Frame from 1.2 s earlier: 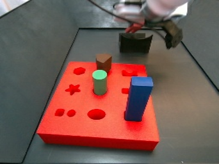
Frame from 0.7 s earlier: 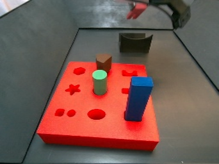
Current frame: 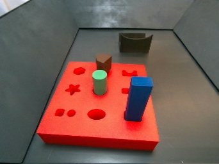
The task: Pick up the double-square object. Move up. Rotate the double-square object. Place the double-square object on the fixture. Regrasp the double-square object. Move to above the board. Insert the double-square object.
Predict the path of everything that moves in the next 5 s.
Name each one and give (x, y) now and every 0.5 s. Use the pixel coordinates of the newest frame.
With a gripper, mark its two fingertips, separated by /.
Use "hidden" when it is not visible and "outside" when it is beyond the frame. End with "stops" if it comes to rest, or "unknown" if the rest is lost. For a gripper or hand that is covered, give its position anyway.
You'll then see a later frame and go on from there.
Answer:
pink double-square peg: hidden hidden hidden hidden (109, 0) (124, 7) (135, 27) (137, 53) (132, 68) (134, 74) (136, 75)
gripper: outside outside outside outside outside outside (153, 23)/(131, 21) (146, 50)/(128, 49) (140, 63)/(123, 62) (142, 69)/(125, 68) (148, 80)/(133, 79)

